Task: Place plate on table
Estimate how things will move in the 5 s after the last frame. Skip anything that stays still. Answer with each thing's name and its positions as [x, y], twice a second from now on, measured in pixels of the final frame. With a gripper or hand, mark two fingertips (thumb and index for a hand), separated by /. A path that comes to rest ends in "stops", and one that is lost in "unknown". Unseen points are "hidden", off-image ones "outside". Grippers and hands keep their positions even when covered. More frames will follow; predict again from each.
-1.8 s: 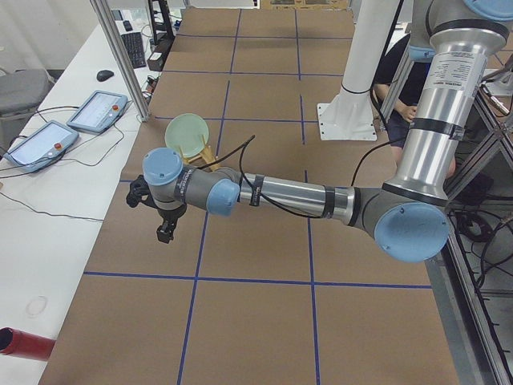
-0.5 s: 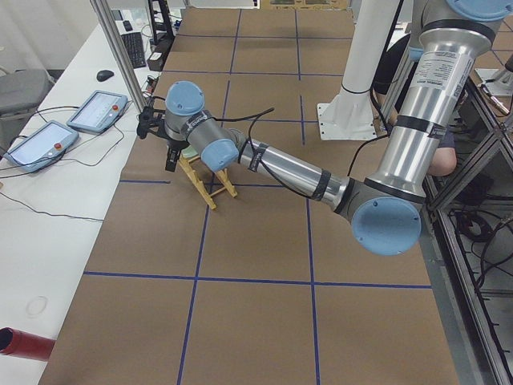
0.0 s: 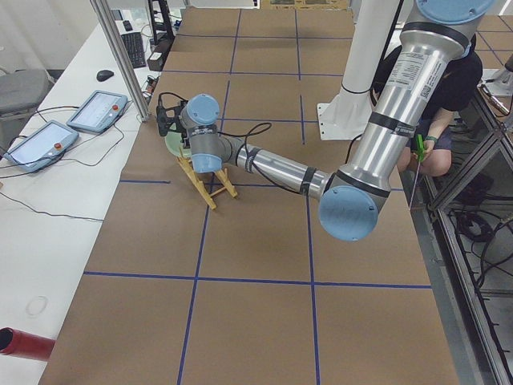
green-handled reacher stick: [418, 169] [419, 177] [419, 180] [418, 176] [416, 171] [414, 166] stops
human hand on the left: [405, 164]/[401, 170] [405, 166]/[401, 171] [406, 167]/[402, 172] outside outside outside outside [416, 140]/[411, 149] stops
human hand on the right: [421, 148]/[418, 158] [425, 155]/[421, 164] [426, 158]/[422, 168] [422, 155]/[420, 165] [419, 152]/[417, 162] [415, 146]/[414, 157] stops
robot's left gripper: [183, 140]/[180, 116] [190, 125]/[184, 102] [190, 124]/[184, 104] [187, 122]/[184, 111] [186, 118]/[184, 113] stops

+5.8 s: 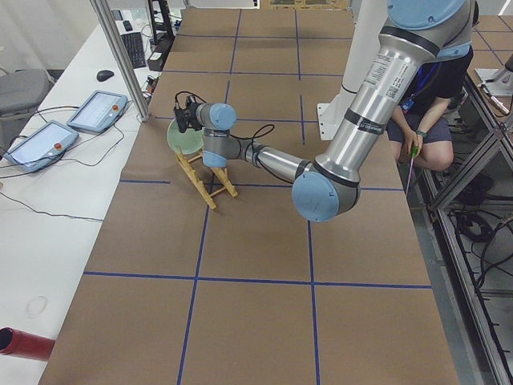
pale green plate: [187, 135] [186, 132] [186, 125] [187, 109] [191, 96] [215, 102] [235, 111] [242, 128] [247, 138] [249, 140] [249, 142]
robot's left gripper: [186, 113]/[186, 112] [188, 114]/[188, 113] [182, 106]/[181, 106] [177, 88]/[177, 88] [191, 65]/[191, 64] [217, 72]/[217, 71] [239, 95]/[239, 94] [250, 118]/[250, 118] [256, 127]/[257, 126] [252, 121]/[259, 115] [232, 104]/[240, 94]

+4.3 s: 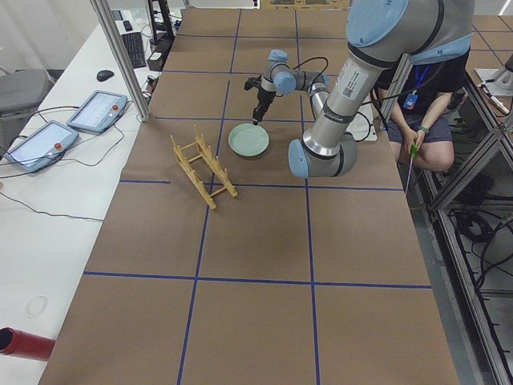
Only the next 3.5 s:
robot's left gripper: [255, 125]/[259, 122] [245, 110]/[253, 102] [210, 109]/[218, 96] [180, 163]/[192, 145] [201, 253]/[210, 227] [214, 276]/[222, 249] [211, 282]/[218, 253] [211, 284]/[218, 255]

